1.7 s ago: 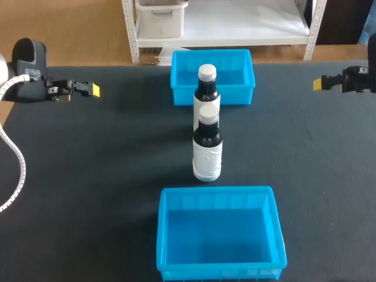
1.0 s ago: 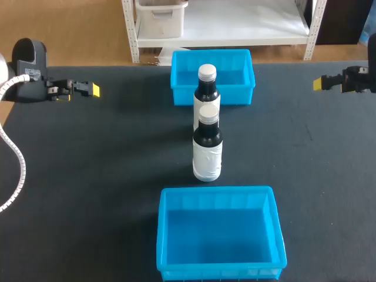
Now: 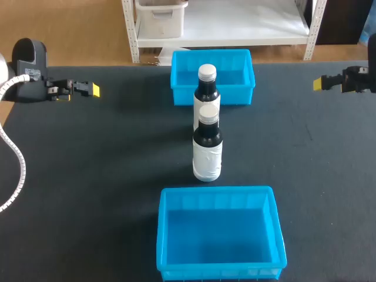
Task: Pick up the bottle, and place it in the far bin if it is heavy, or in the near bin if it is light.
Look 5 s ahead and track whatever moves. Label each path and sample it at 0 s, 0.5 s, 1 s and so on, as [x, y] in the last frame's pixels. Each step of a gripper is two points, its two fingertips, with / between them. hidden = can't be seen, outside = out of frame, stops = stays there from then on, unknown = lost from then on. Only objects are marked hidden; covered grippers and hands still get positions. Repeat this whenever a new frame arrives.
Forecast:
robot's right gripper: [316, 88]/[342, 90] [314, 91]/[338, 84] [322, 98]/[335, 78] [318, 103]/[315, 78] [278, 116]/[272, 90] [243, 137]/[240, 109] [217, 138]/[214, 111] [206, 141]/[204, 115] [204, 142]/[202, 116] [204, 141]/[202, 119] [203, 134]/[203, 121]

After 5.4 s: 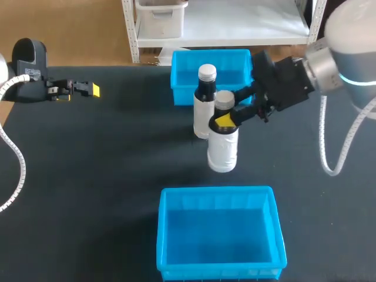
dark bottle with white label: [223, 132] [258, 118] [280, 110] [256, 129] [219, 162] [201, 185] [194, 201] [194, 203] stops
robot's right gripper: [218, 122]/[217, 109] [254, 107]/[255, 95] [278, 98]/[277, 85] [257, 119]/[251, 103] [214, 153]/[204, 136] [199, 185]/[186, 169] [194, 197]/[179, 182] [193, 200]/[179, 186] [212, 197]/[185, 169] [257, 146]/[242, 119] [267, 108]/[262, 84]

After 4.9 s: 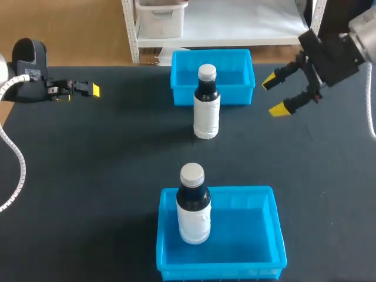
dark bottle with white label: [207, 103] [207, 103] [207, 103] [207, 103] [207, 103] [217, 99] [226, 96] [248, 86] [274, 60] [269, 42] [241, 41]
robot's right gripper: [270, 112]/[264, 87] [242, 99]/[238, 78] [222, 93]/[219, 73] [209, 95]/[206, 76] [203, 97]/[200, 78] [202, 94]/[201, 83] [207, 89]/[206, 80] [242, 74]/[242, 66] [275, 46]/[276, 37] [265, 19]/[266, 10] [227, 21]/[227, 11]

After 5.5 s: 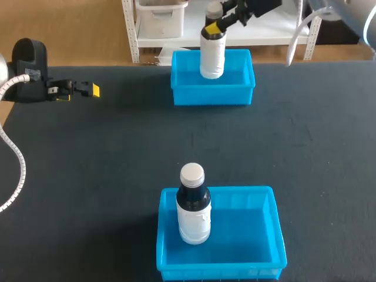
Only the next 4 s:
dark bottle with white label: [213, 41] [203, 49] [196, 55] stops
robot's right gripper: [207, 30]/[208, 20] [195, 39]/[197, 29] [190, 45]/[192, 35] [187, 49]/[190, 39] [188, 53]/[195, 32] [223, 40]/[233, 23] [268, 30]/[274, 19] [298, 38]/[301, 30] [299, 61]/[298, 51]

